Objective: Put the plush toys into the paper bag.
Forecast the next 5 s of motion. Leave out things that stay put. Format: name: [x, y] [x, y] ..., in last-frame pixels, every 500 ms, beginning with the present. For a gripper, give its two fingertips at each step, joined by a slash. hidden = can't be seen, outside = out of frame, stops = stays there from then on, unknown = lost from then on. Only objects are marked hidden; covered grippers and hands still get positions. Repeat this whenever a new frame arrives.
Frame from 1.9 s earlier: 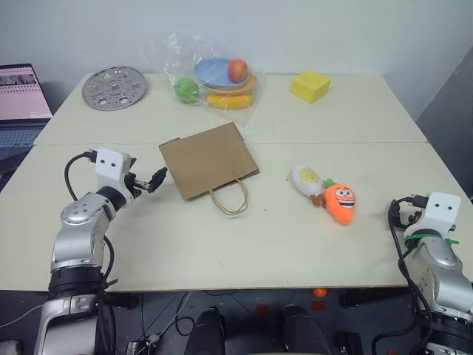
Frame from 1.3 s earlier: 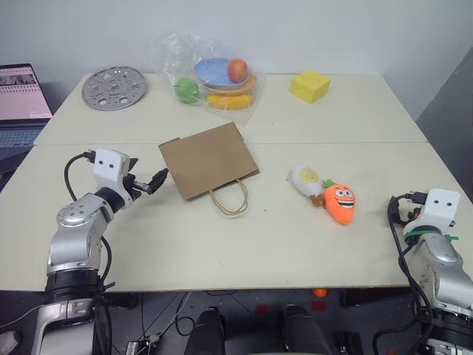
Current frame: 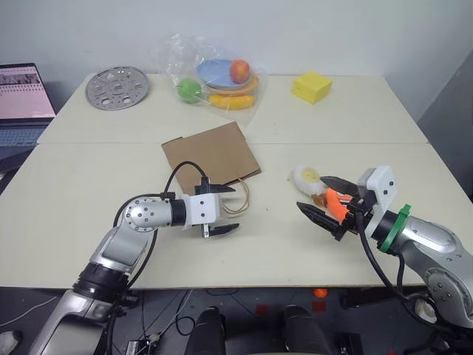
brown paper bag: [210, 161] [210, 161] [212, 161] [212, 163] [213, 165] [207, 155] [202, 147] [204, 150] stops
fried egg plush toy: [308, 183] [308, 183] [308, 183] [308, 183] [308, 183] [308, 183] [308, 183] hidden [308, 183] [306, 182] [271, 159]
left gripper: [236, 190]/[239, 225] [241, 204]/[242, 216] [243, 197]/[243, 200] [235, 175]/[235, 177] [228, 153]/[228, 155] [196, 79]/[196, 82] [177, 33]/[179, 36] [196, 71]/[197, 74] [206, 95]/[206, 98] [205, 96]/[205, 99] [207, 100]/[208, 103]
right gripper: [297, 203]/[320, 178] [302, 197]/[327, 176] [293, 195]/[316, 177] [264, 194]/[279, 182] [236, 193]/[243, 188] [231, 192]/[236, 189] [235, 189]/[240, 185] [245, 171]/[257, 163] [274, 172]/[296, 161] [295, 184]/[312, 177] [268, 164]/[279, 157]

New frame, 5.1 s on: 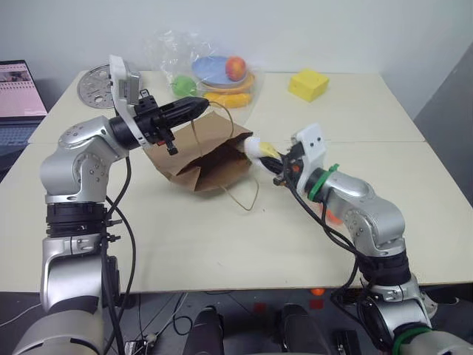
brown paper bag: [202, 152] [204, 153] [223, 146] [224, 155] stops
fried egg plush toy: [262, 153] [222, 160] hidden hidden [222, 165] [221, 166] [221, 166] [221, 166] [221, 163] [220, 161] [220, 159]
orange carrot plush toy: [336, 201] [336, 201] [336, 201] [336, 201] [336, 201] [335, 198] [332, 191] [272, 178] [249, 162] [241, 154] [242, 156]
left gripper: [208, 101]/[208, 104] [219, 101]/[220, 104] [230, 107]/[231, 110] [225, 103]/[225, 106] [221, 98]/[222, 101] [222, 100]/[222, 103] [222, 102]/[222, 105] [222, 101]/[222, 104] [224, 101]/[225, 104] [229, 104]/[230, 107] [231, 106]/[232, 109]
right gripper: [260, 159]/[271, 152] [219, 167]/[229, 155] [208, 158]/[218, 149] [198, 162]/[221, 148] [276, 181]/[305, 164] [329, 206]/[351, 198] [336, 204]/[346, 199] [280, 193]/[288, 187] [257, 176]/[264, 167] [245, 163]/[256, 151] [244, 167]/[262, 151]

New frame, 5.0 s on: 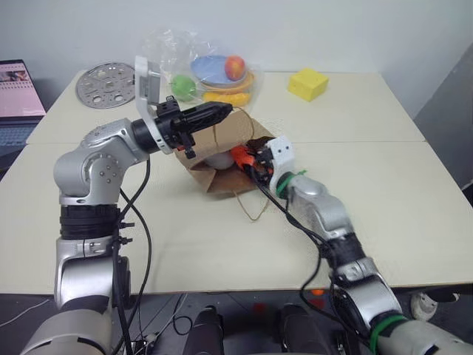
brown paper bag: [226, 152] [225, 154] [225, 154] [226, 147] [238, 156] [236, 155] [240, 155] [242, 152] [242, 152] [248, 150] [253, 151]
orange carrot plush toy: [242, 156] [240, 158] [241, 160] [239, 145] hidden hidden hidden hidden hidden hidden hidden
left gripper: [231, 106]/[232, 109] [231, 106]/[232, 109] [229, 111]/[230, 114] [224, 107]/[224, 110] [220, 100]/[223, 104] [211, 106]/[220, 115] [180, 127]/[197, 153] [200, 131]/[218, 155] [189, 127]/[209, 152] [202, 131]/[216, 149] [207, 139]/[210, 144]
right gripper: [244, 167]/[262, 151] [255, 200]/[280, 186] [259, 197]/[266, 193] [261, 156]/[264, 154] [259, 133]/[263, 129] [262, 146]/[279, 140] [273, 126]/[299, 106] [253, 160]/[268, 121] [258, 160]/[276, 124] stops

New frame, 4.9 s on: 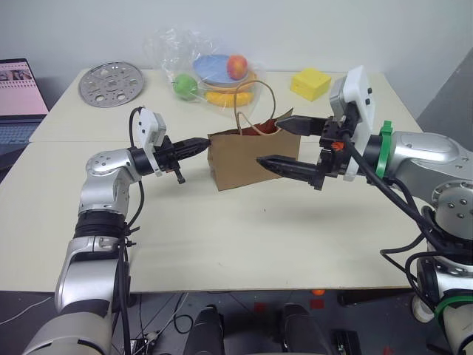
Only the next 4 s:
brown paper bag: [253, 151] [252, 151] [252, 151] [252, 151] [254, 150] [258, 149] [262, 156] [265, 165] [268, 172]
left gripper: [208, 141]/[210, 143] [201, 135]/[209, 149] [200, 130]/[214, 151] [204, 127]/[220, 150] [219, 132]/[231, 149] [226, 138]/[229, 143] [218, 134]/[220, 145] [206, 128]/[210, 150] [197, 123]/[201, 153]
right gripper: [256, 159]/[275, 124] [258, 161]/[277, 126] [258, 161]/[277, 126] [259, 161]/[278, 126] [264, 161]/[283, 125] [278, 157]/[296, 121] [290, 162]/[306, 125] [302, 168]/[315, 131] [311, 172]/[323, 135]

